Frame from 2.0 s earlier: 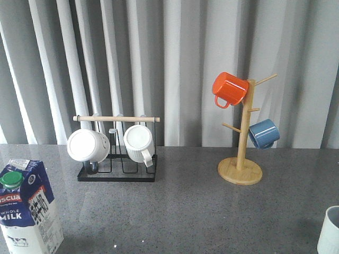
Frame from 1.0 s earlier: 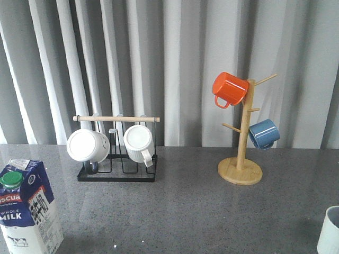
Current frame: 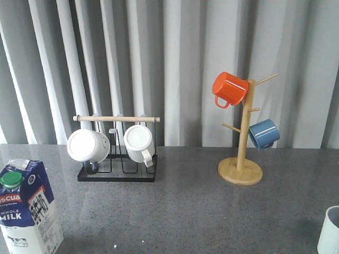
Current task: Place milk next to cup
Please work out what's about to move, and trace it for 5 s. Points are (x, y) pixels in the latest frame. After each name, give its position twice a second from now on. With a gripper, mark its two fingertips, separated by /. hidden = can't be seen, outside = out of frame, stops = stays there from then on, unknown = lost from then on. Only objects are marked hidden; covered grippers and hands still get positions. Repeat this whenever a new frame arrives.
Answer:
white HOME mug: (336, 233) (337, 233) (337, 232) (338, 230) (338, 225) (338, 200) (294, 191) (253, 196) (215, 204) (201, 215) (201, 216)
robot's right gripper: outside outside outside outside outside outside (333, 192)/(334, 192) (259, 183)/(260, 183) (236, 209)/(237, 209) (227, 222)/(228, 222) (224, 225)/(226, 225)

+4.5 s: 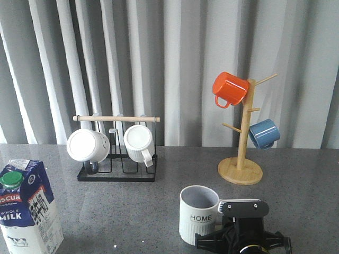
robot's left gripper: outside outside outside outside outside outside outside outside/(18, 163) outside/(14, 159) outside/(18, 173) outside/(21, 178)
robot's right gripper: (227, 223)/(228, 223) (224, 225)/(226, 225) (223, 220)/(238, 219) (241, 179)/(259, 177) outside outside outside stops

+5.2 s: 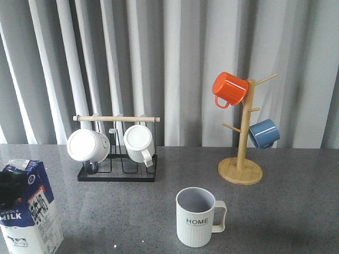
blue and white milk carton: (30, 209) (30, 209) (30, 209) (30, 209) (30, 209) (30, 209) (30, 209) (32, 210) (34, 208) (47, 201) (70, 190)
robot's left gripper: outside/(21, 177) outside/(27, 178) outside/(32, 178) (6, 187)/(39, 185) (13, 190)/(45, 188) (14, 185)/(45, 183) (14, 184)/(45, 184) (18, 189)/(44, 188) (21, 188)/(40, 188) (22, 180)/(41, 179) (31, 150)/(49, 149)

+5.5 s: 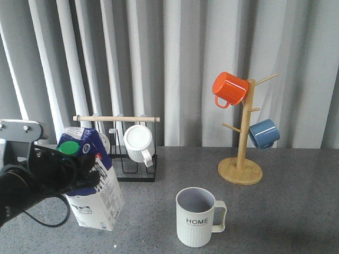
blue and white milk carton: (91, 179) (140, 197) (150, 199) (147, 198) (144, 197) (145, 197) (149, 196) (147, 197) stops
robot's left gripper: (81, 157)/(98, 159) (132, 173)/(148, 176) (142, 176)/(157, 178) (138, 175)/(154, 178) (136, 173)/(151, 177) (136, 172)/(151, 174) (130, 172)/(158, 171) (133, 165)/(161, 165) (118, 122)/(145, 124) (95, 93)/(95, 93) (94, 93)/(94, 93)

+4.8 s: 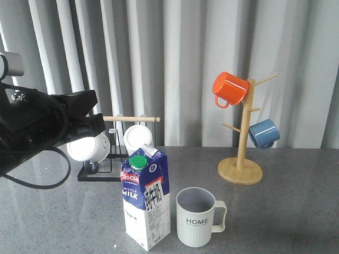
robot's left gripper: (94, 93)/(94, 93) (94, 93)/(94, 93) (61, 148)/(61, 148) outside outside outside stops

